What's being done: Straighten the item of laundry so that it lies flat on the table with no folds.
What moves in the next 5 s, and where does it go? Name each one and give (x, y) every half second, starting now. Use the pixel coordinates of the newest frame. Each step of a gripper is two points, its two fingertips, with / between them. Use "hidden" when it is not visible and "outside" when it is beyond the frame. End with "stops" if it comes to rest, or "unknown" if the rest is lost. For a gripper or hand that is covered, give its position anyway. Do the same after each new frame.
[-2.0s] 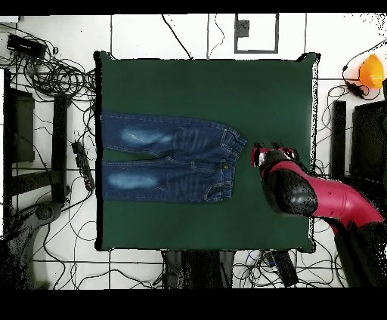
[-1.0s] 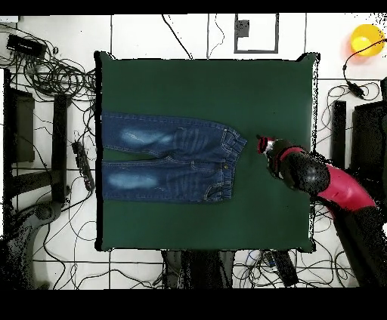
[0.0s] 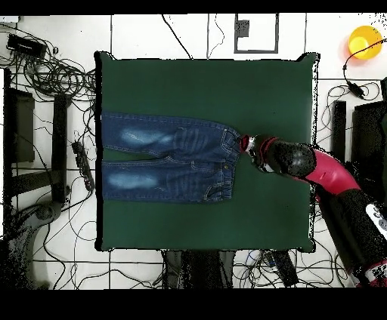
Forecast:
gripper: (240, 139)/(250, 140) (239, 139)/(249, 141) (236, 140)/(246, 142) (235, 140)/(245, 142) (231, 139)/(241, 141) (228, 136)/(237, 139) (224, 136)/(233, 139) (216, 138)/(224, 140) (209, 139)/(217, 141) (218, 138)/(218, 138) (216, 138)/(216, 138)

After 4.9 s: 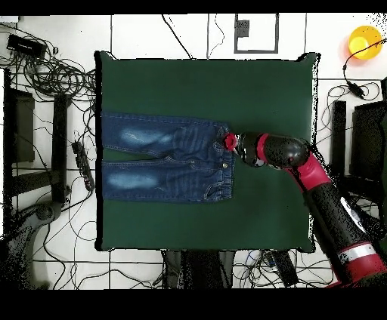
blue jeans: (166, 158) (167, 158) (168, 157) (169, 156) (170, 156) (172, 155) (173, 155) (176, 153) (187, 150) (205, 147) (227, 144)
gripper: (217, 138)/(217, 138) (218, 136)/(218, 136) (228, 134)/(228, 134) (231, 133)/(231, 133) (238, 133)/(238, 133) (247, 136)/(247, 136) (248, 136)/(248, 136) (252, 135)/(252, 135) (270, 131)/(270, 131) (297, 129)/(297, 129) (317, 128)/(317, 128)

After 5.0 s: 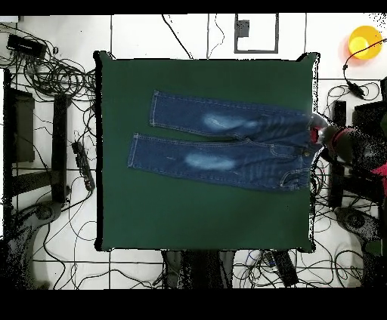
blue jeans: (227, 144) (233, 144) (238, 144) (239, 144) (239, 144) (239, 144) (239, 143) (238, 142) (238, 142) (240, 143) (242, 145)
gripper: (317, 128)/(317, 128) (314, 126)/(325, 126) (315, 137)/(326, 136) (318, 141)/(330, 139) (319, 138)/(331, 137) (319, 136)/(332, 134) (314, 134)/(327, 131) (304, 133)/(318, 131) (308, 138)/(322, 137) (312, 140)/(326, 140) (322, 145)/(336, 147)

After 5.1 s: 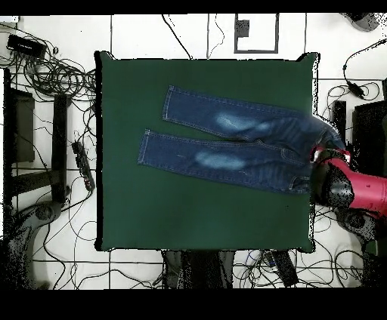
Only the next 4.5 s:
gripper: (322, 145)/(335, 147) (313, 145)/(320, 147) (312, 137)/(312, 137) (308, 130)/(308, 130) (303, 136)/(303, 136) (313, 139)/(314, 139) (312, 144)/(324, 144) (311, 151)/(324, 153) (300, 153)/(314, 153) (296, 151)/(310, 151)

